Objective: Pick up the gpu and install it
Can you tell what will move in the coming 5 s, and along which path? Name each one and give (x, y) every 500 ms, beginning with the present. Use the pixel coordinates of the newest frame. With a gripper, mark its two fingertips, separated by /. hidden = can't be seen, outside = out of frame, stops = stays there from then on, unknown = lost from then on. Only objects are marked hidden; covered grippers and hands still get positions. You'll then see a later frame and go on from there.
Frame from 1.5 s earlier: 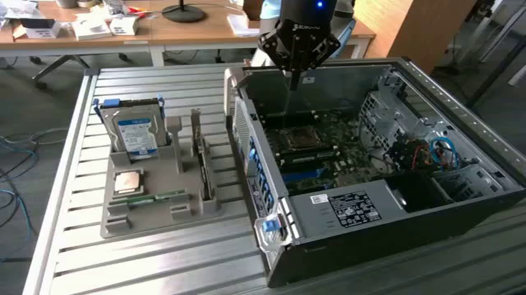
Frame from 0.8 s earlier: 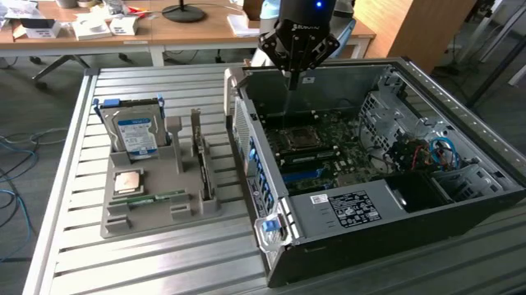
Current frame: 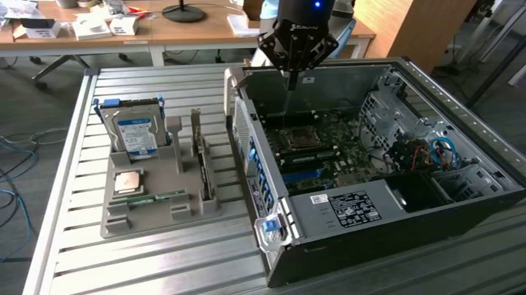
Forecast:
gripper: (289, 86)/(288, 86) (286, 87)/(286, 87) (282, 87)/(282, 87) (276, 87)/(276, 87) (271, 88)/(270, 88) (264, 89)/(264, 89) (258, 89)/(257, 89) (251, 90)/(251, 90) (244, 91)/(243, 91) (236, 91)/(236, 91) (230, 92)/(229, 92)

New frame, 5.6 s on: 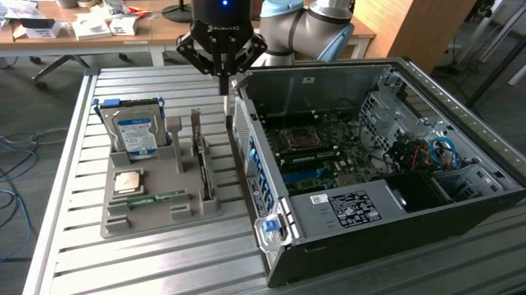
gripper: (223, 93)/(222, 93) (217, 93)/(217, 93) (212, 94)/(212, 94) (208, 94)/(208, 94) (205, 95)/(205, 95) (201, 95)/(200, 95) (195, 96)/(195, 96) (193, 96)/(192, 96) (193, 97)/(192, 97) (193, 101)/(193, 101) (194, 101)/(193, 101)

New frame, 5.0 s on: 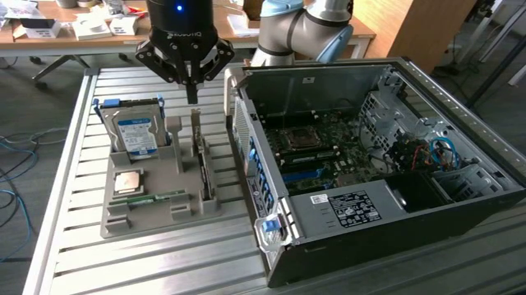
gripper: (194, 101)/(193, 101) (194, 101)/(193, 101) (194, 101)/(193, 101) (194, 101)/(193, 101) (197, 101)/(190, 102) (203, 101)/(184, 102) (204, 100)/(183, 102) (204, 100)/(183, 102) (204, 100)/(183, 102) (204, 102)/(183, 103) (204, 105)/(183, 106)

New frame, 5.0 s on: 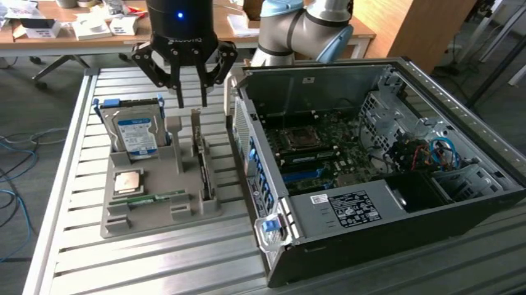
gripper: (204, 105)/(183, 106) (204, 108)/(184, 109) (204, 110)/(184, 111) (204, 112)/(184, 113) (205, 114)/(185, 115) (205, 116)/(185, 117) (205, 118)/(186, 120) stops

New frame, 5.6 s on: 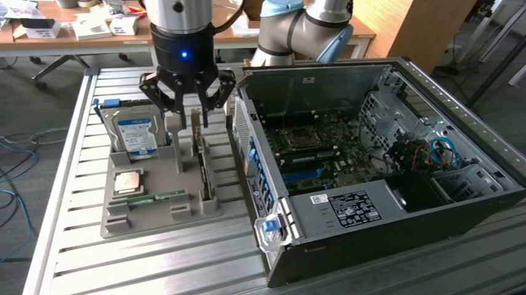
gripper: (206, 125)/(186, 126) (206, 126)/(187, 128) (206, 128)/(187, 130) (206, 131)/(187, 132) (206, 132)/(188, 133) (206, 134)/(188, 135) stops

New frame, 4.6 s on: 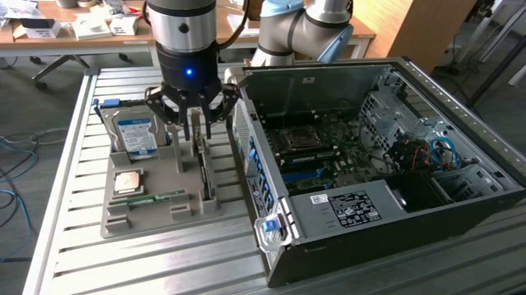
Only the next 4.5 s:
gripper: (209, 136)/(190, 137) (209, 137)/(190, 139) (209, 139)/(191, 140) (209, 140)/(191, 142) (209, 141)/(191, 143) (209, 142)/(191, 144) (209, 144)/(191, 146) (209, 146)/(192, 148) stops

